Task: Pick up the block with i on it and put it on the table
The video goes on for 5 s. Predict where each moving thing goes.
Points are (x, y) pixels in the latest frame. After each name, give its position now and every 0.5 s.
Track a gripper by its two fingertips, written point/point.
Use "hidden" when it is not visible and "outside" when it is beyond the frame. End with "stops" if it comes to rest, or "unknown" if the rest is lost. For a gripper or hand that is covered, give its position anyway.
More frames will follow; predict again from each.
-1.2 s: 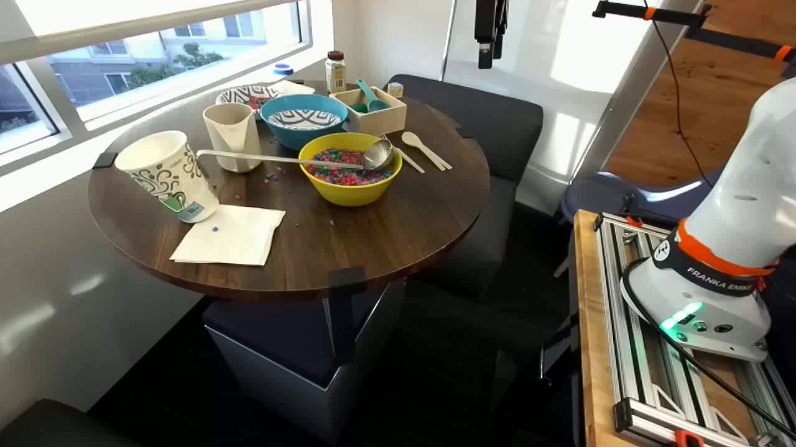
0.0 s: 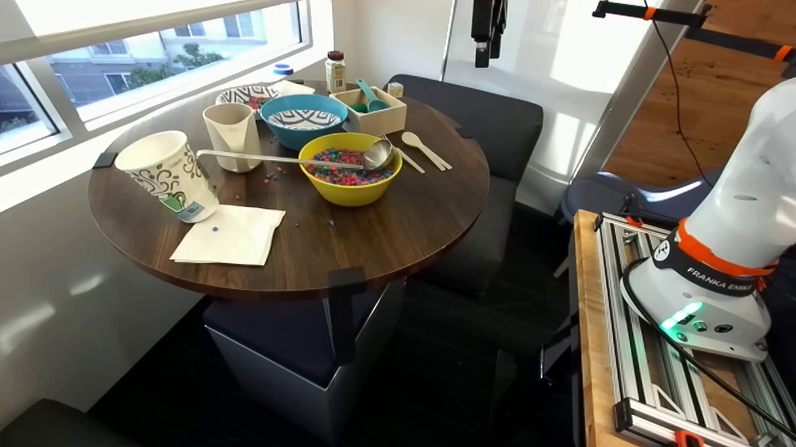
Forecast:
small wooden letter block: (396, 89) (396, 89) (396, 89) (396, 89) (396, 89) (396, 89) (396, 89) (396, 89) (406, 87) (419, 95) (421, 110)
gripper: (492, 58)/(482, 68) (453, 42)/(428, 47) (438, 47)/(411, 52) (430, 61)/(404, 64) (421, 72)/(395, 75) (413, 80)/(388, 84) (405, 86)/(390, 89) (400, 88)/(390, 89) (411, 82)/(400, 83) (426, 92)/(416, 94) (428, 111)/(418, 113)

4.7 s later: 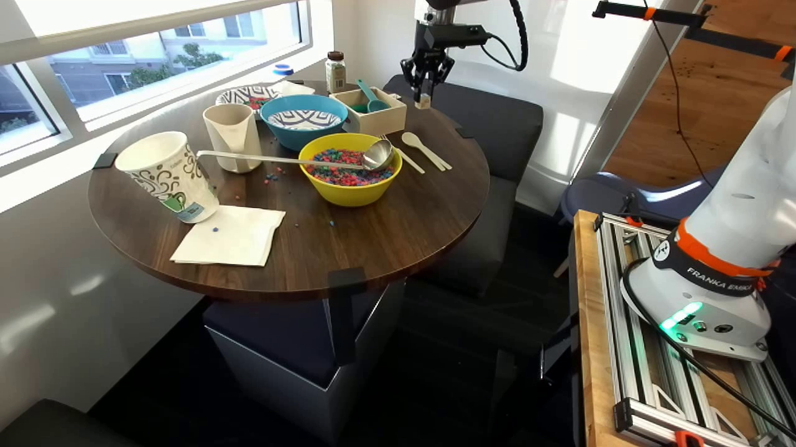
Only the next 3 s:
gripper: (428, 99)/(418, 101) (427, 112)/(415, 115) (425, 85)/(398, 90) (420, 60)/(392, 63) (416, 39)/(387, 42) (431, 32)/(409, 38) (436, 32)/(417, 39)

